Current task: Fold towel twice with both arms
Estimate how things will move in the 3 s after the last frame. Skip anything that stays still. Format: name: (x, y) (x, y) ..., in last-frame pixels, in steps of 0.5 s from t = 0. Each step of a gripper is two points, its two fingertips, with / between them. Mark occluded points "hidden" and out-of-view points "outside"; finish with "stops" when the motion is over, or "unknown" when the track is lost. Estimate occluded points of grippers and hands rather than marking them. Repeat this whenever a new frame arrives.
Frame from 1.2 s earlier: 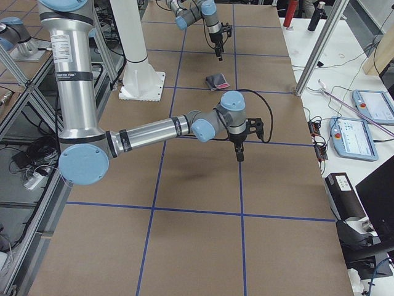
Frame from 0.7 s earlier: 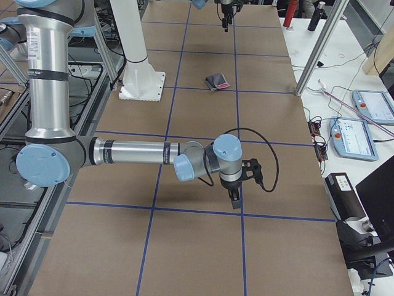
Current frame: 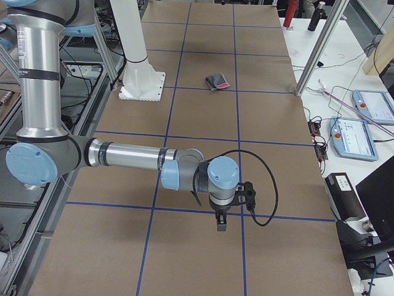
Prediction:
robot's left gripper: outside/(221, 5) outside/(215, 1) outside stops
robot's right gripper: (219, 201)/(220, 224) (216, 205)/(217, 228) (215, 206)/(216, 229) (215, 203)/(216, 227) (210, 202)/(210, 225) stops

